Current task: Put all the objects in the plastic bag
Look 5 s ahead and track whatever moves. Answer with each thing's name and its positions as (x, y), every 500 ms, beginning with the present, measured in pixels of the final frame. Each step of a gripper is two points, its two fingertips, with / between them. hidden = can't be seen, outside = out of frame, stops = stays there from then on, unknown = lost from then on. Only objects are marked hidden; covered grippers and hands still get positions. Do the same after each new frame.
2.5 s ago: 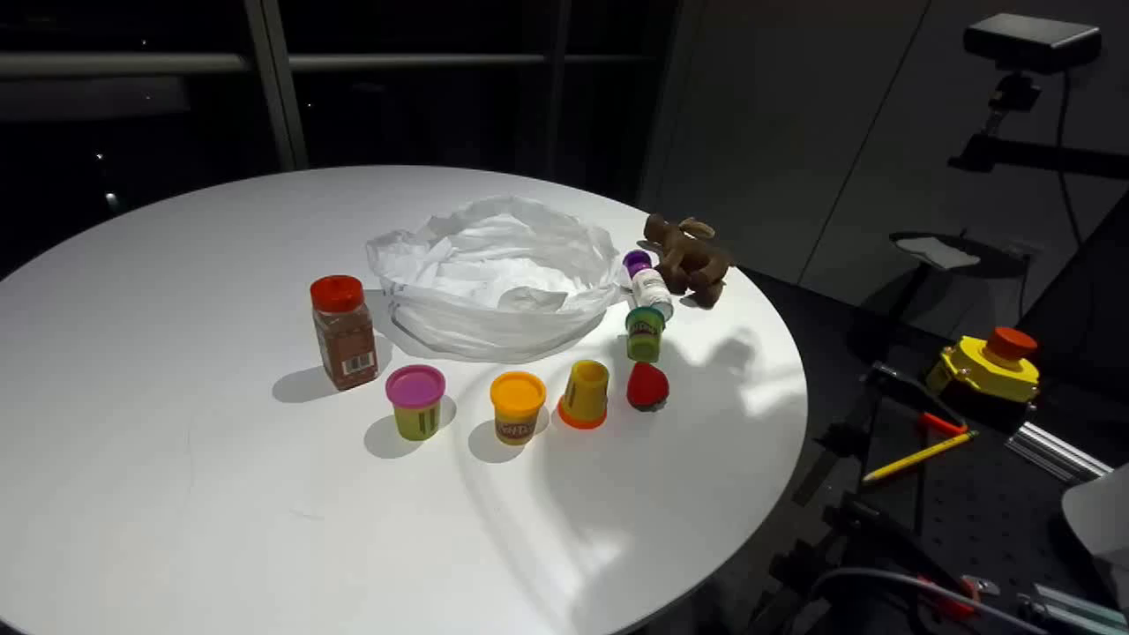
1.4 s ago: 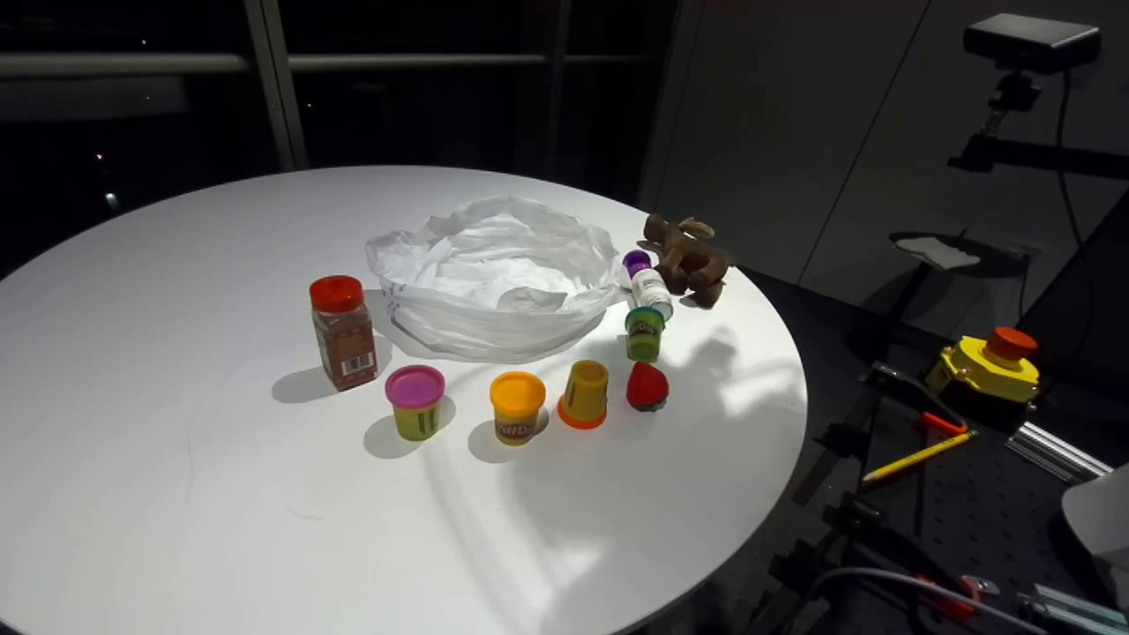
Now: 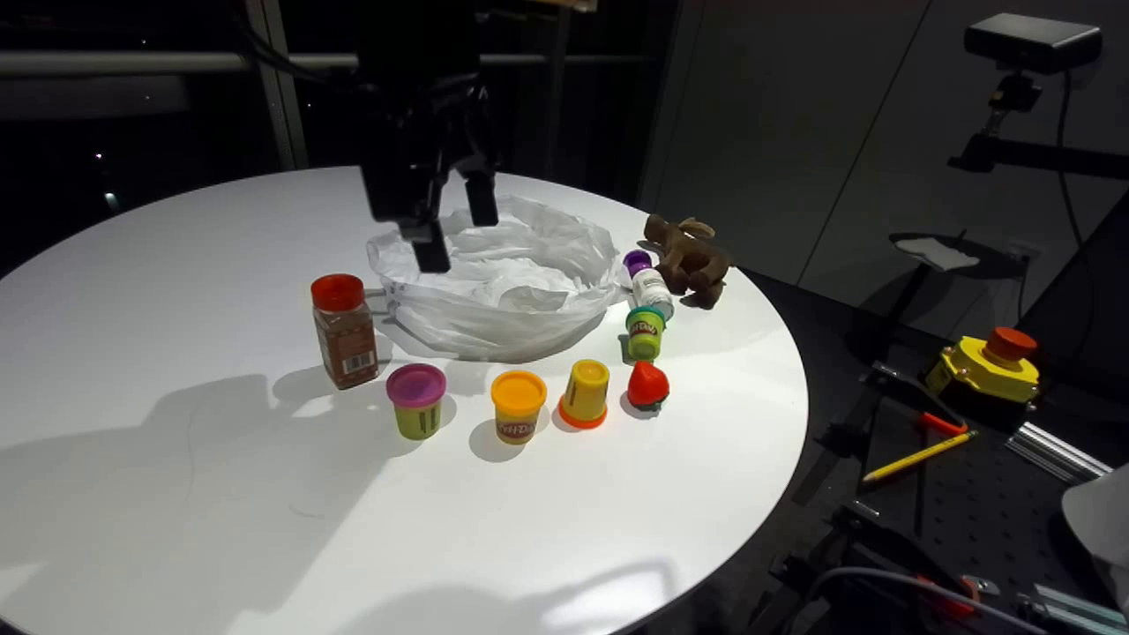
play-doh tub with pink lid: (416, 400) (416, 400) (416, 400) (416, 400) (417, 383) (434, 329) (505, 264) (532, 245) (532, 257) (531, 269) (532, 273)
gripper: (485, 224)/(441, 267) (447, 329)/(392, 393) (437, 337)/(382, 406) (447, 360)/(399, 427) (442, 387)/(419, 420) (452, 311)/(428, 337) (535, 217)/(514, 234) (553, 273)/(532, 284) (529, 247)/(506, 256) (543, 242)/(498, 258) (513, 189)/(456, 205)

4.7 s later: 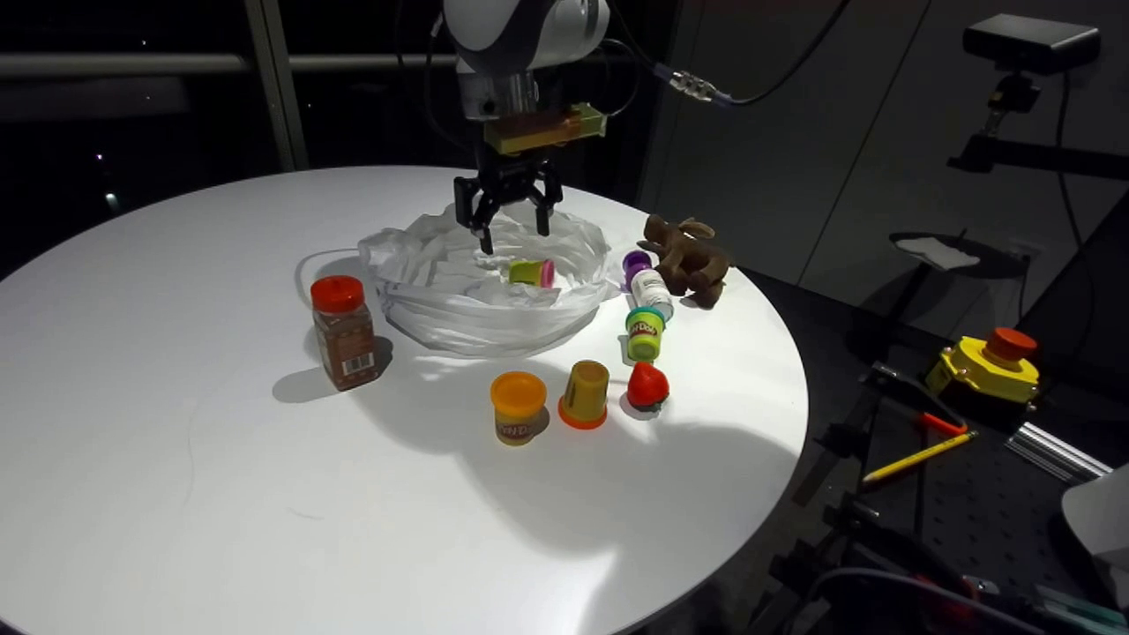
play-doh tub with light orange lid: (517, 406) (517, 406) (517, 406) (517, 406) (517, 406) (518, 405) (516, 308) (516, 248) (517, 243) (491, 255) (479, 260)
gripper: (542, 233)/(491, 251) (496, 166)/(434, 182) (464, 209)/(401, 245) (499, 311)/(467, 364) (521, 355)/(503, 415) (533, 387)/(523, 432) (528, 331)/(519, 359) (546, 178)/(529, 192) (533, 242)/(512, 255) (503, 249)/(480, 261) (508, 233)/(466, 254)

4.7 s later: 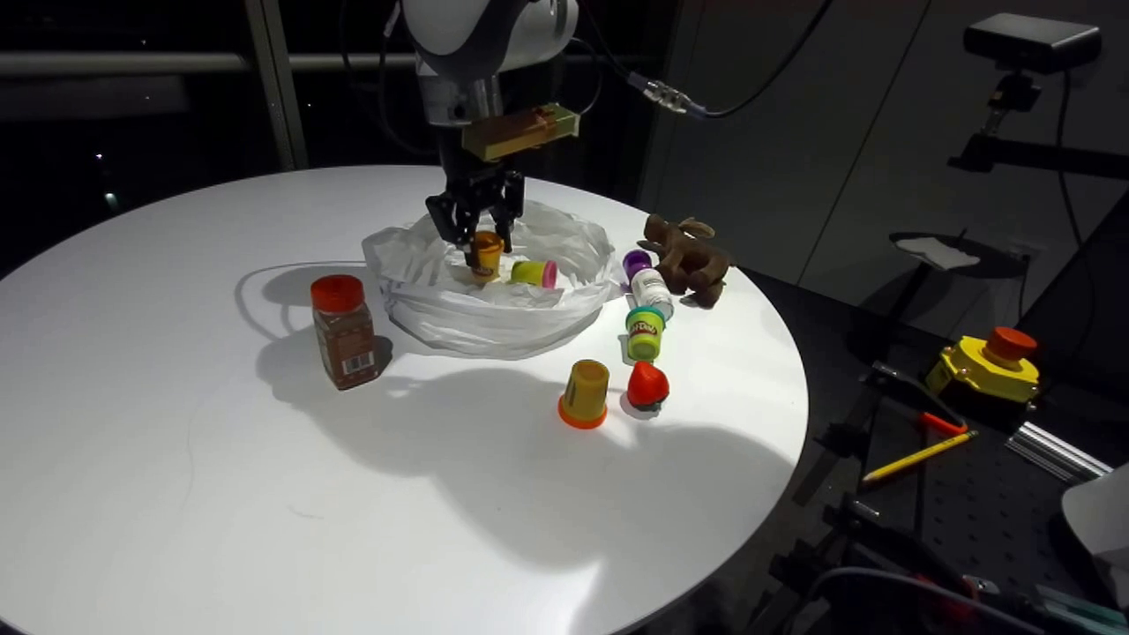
yellow tub with red-orange lid: (584, 395) (584, 395) (584, 395) (584, 395) (584, 395) (584, 395) (585, 392) (586, 389) (590, 384) (576, 259) (557, 189)
gripper: (504, 251)/(478, 265) (502, 199)/(450, 220) (506, 162)/(446, 184) (552, 266)/(503, 312) (631, 318)/(602, 378) (638, 339)/(613, 397) (617, 357)/(589, 414) (601, 359)/(577, 399) (593, 367)/(581, 387) (589, 248)/(573, 264) (561, 154)/(542, 164)

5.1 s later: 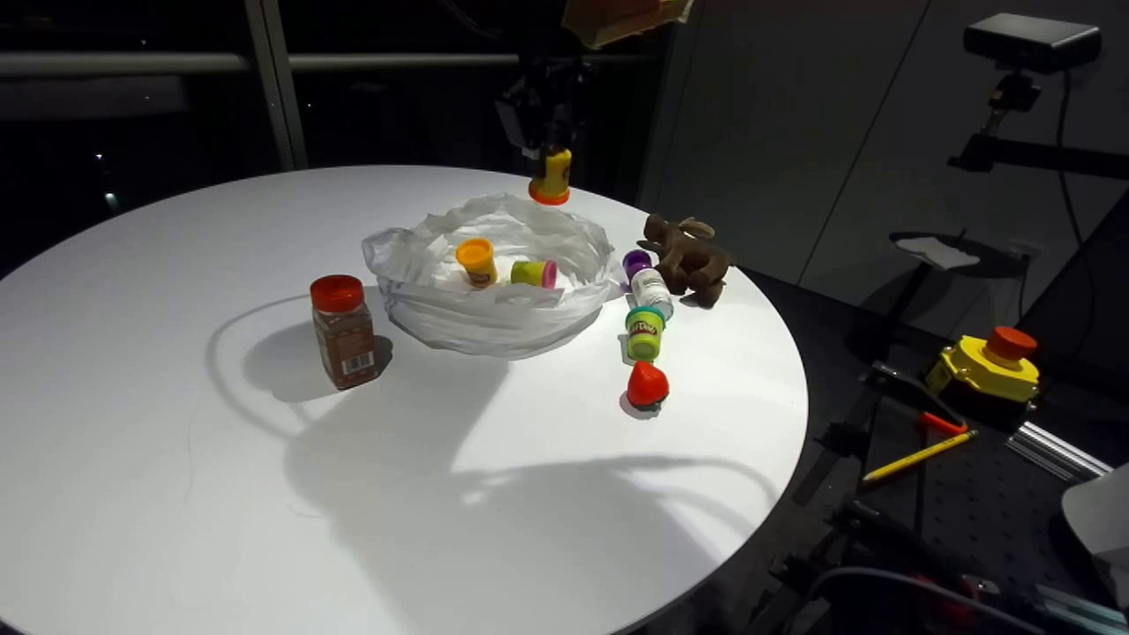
yellow tub with red-orange lid: (552, 176) (526, 212) (510, 236) (506, 250) stops
gripper: (559, 163)/(540, 174) (535, 205)/(517, 215) (516, 223)/(498, 231) (520, 214)/(481, 230) (495, 142)/(433, 153) (421, 155)/(338, 158) (379, 211)/(287, 227) (367, 239)/(275, 264) (380, 256)/(294, 285) (385, 280)/(311, 310) (370, 300)/(333, 317)

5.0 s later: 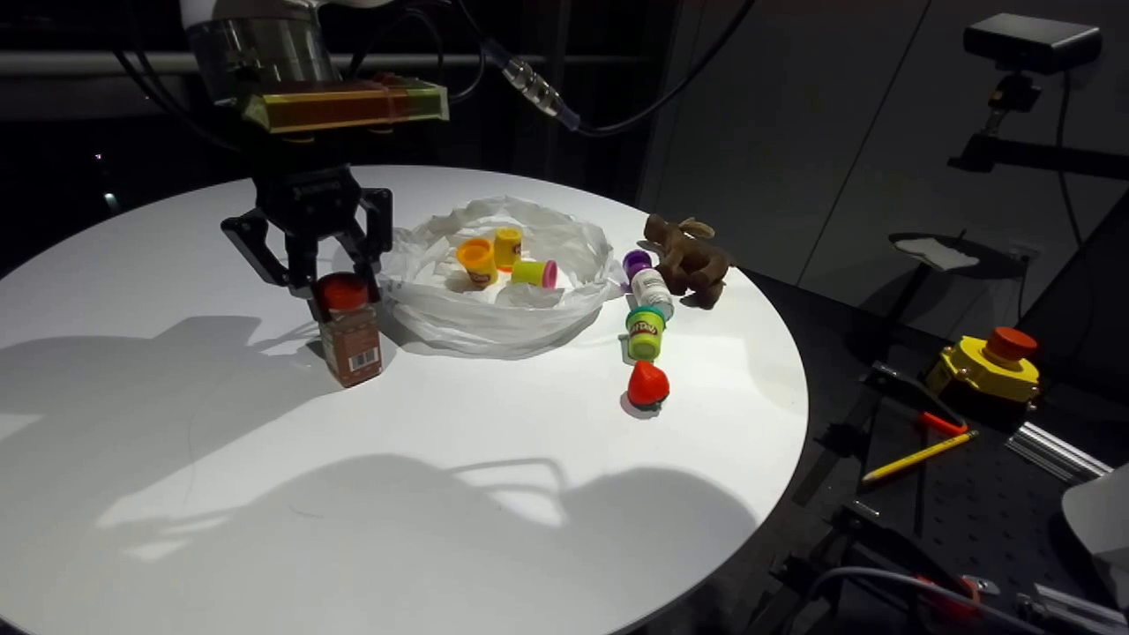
spice jar with red lid: (348, 330) (337, 248) (390, 185) (433, 249) (452, 256) stops
gripper: (370, 300)/(333, 317) (359, 214)/(320, 225) (410, 156)/(377, 164) (451, 227)/(423, 239) (469, 235)/(444, 249) (462, 239)/(436, 250) (488, 188)/(435, 205) (516, 143)/(454, 162) (573, 259)/(522, 298) (690, 345)/(656, 409) (710, 345)/(682, 413)

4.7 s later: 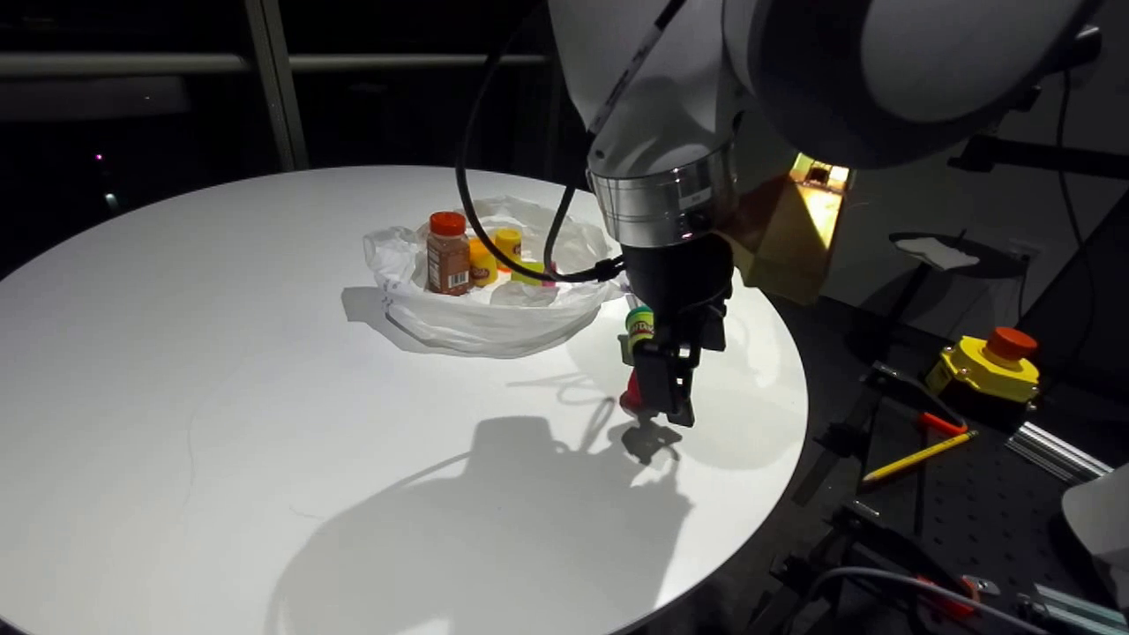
red toy strawberry: (647, 385) (647, 385) (647, 385) (647, 385) (649, 384) (654, 375) (648, 317) (604, 257) (541, 256) (502, 274) (489, 286)
gripper: (710, 348)/(681, 417) (710, 345)/(682, 413) (697, 349)/(658, 411) (699, 359)/(650, 410) (692, 370)/(637, 412) (678, 385)/(648, 406) (667, 331)/(638, 346) (620, 249)/(587, 258) (556, 277)/(523, 281) (530, 276)/(480, 277) (584, 247)/(515, 248)

